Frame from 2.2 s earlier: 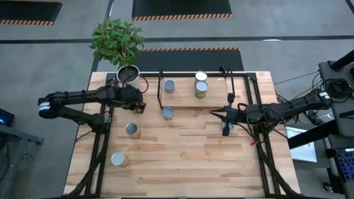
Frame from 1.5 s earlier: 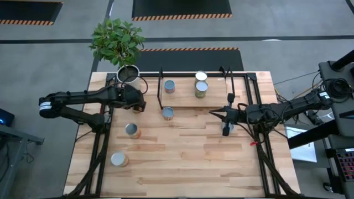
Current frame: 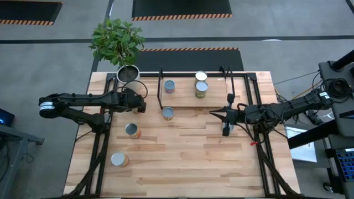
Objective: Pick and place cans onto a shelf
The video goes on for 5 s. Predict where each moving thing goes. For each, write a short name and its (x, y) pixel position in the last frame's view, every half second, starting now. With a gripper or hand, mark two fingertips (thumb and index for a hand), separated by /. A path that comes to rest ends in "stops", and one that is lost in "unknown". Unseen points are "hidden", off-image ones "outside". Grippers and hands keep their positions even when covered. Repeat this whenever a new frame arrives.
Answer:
orange-labelled tall can: (134, 106) (134, 106) (134, 106) hidden (164, 124) (179, 119) (189, 114) hidden hidden hidden hidden
robot's left gripper: (128, 103)/(140, 105) (128, 103)/(140, 105) (130, 103)/(139, 105) (139, 107)/(148, 111) (158, 118)/(165, 126) (175, 115)/(182, 125) (185, 107)/(192, 117) (189, 99)/(197, 108) (192, 97)/(200, 105) (192, 96)/(200, 104) (192, 94)/(200, 102)
robot's right gripper: (209, 112)/(209, 112) (209, 112)/(209, 112) (209, 112)/(209, 112) (210, 111)/(210, 111) (215, 110)/(215, 110) (221, 108)/(221, 108) stops

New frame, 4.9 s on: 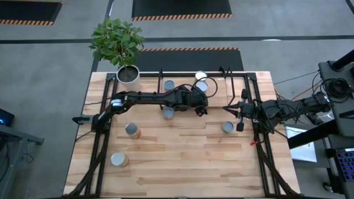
robot's left gripper: (191, 94)/(200, 102) (193, 93)/(201, 102) (196, 101)/(200, 113) (186, 104)/(189, 115) (188, 116)/(190, 128) (185, 105)/(188, 115) (185, 104)/(186, 104) (186, 100)/(186, 100) (191, 99)/(191, 99) (192, 100)/(192, 100) (195, 99)/(195, 99)
robot's right gripper: (223, 108)/(223, 108) (223, 108)/(223, 108) (223, 108)/(223, 108) (222, 108)/(222, 108) (219, 108)/(219, 108) (212, 107)/(212, 107) (217, 103)/(217, 103) stops

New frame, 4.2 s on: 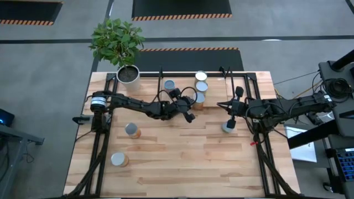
robot's left gripper: (192, 100)/(192, 100) (193, 100)/(193, 100) (195, 100)/(195, 100) (195, 101)/(195, 101) (196, 100)/(196, 100) (196, 100)/(196, 100) (196, 99)/(196, 99) (193, 105)/(193, 105) (174, 115)/(174, 115) (158, 107)/(158, 107) (155, 111)/(155, 111)
robot's right gripper: (217, 104)/(217, 104) (217, 104)/(217, 104) (217, 104)/(217, 104) (217, 104)/(217, 104) (217, 104)/(217, 104) (217, 104)/(217, 104) (217, 104)/(217, 104) (217, 104)/(217, 104) (217, 104)/(217, 104) (206, 109)/(206, 109) (200, 112)/(200, 112)

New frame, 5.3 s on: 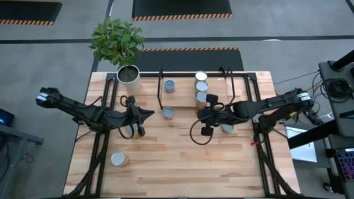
passer-by's hand: outside outside outside outside outside outside outside outside (56, 137)/(60, 144) (74, 81)/(78, 86) (92, 31)/(97, 33)
robot's left gripper: (154, 112)/(154, 112) (140, 118)/(140, 118) (134, 130)/(136, 131) (126, 126)/(135, 131) (125, 126)/(136, 132) (127, 127)/(137, 132) (127, 127)/(138, 132) (129, 126)/(139, 132) (129, 126)/(139, 132) (126, 125)/(137, 131) (127, 124)/(137, 130)
robot's right gripper: (197, 113)/(197, 113) (201, 110)/(201, 110) (207, 107)/(207, 107) (210, 105)/(210, 105) stops

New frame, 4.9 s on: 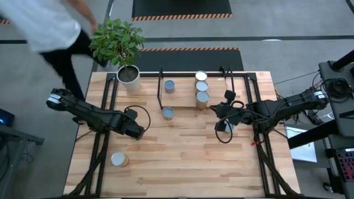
orange can with grey lid: hidden hidden hidden hidden (143, 134) (164, 128) (175, 110) (184, 95) (185, 92) stops
robot's left gripper: (127, 124)/(137, 130) (126, 124)/(138, 130) (126, 124)/(137, 129) (127, 125)/(138, 131) (135, 129)/(145, 135) (159, 118)/(167, 128) (175, 100)/(182, 111) (181, 89)/(187, 100) (182, 85)/(187, 94) (182, 83)/(189, 92) (184, 84)/(190, 93)
robot's right gripper: (210, 107)/(210, 107) (210, 107)/(210, 107) (210, 107)/(210, 107) (210, 107)/(210, 107) (210, 107)/(210, 107) (215, 107)/(215, 107) (223, 105)/(223, 105) stops

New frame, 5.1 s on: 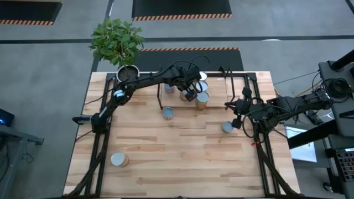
robot's left gripper: (184, 84)/(190, 93) (184, 82)/(190, 92) (186, 87)/(187, 91) (186, 89)/(186, 90) (189, 85)/(189, 85) (189, 86)/(189, 86) (189, 86)/(189, 86) (189, 86)/(189, 86) (189, 86)/(189, 86) (191, 84)/(191, 85) (186, 108)/(186, 109)

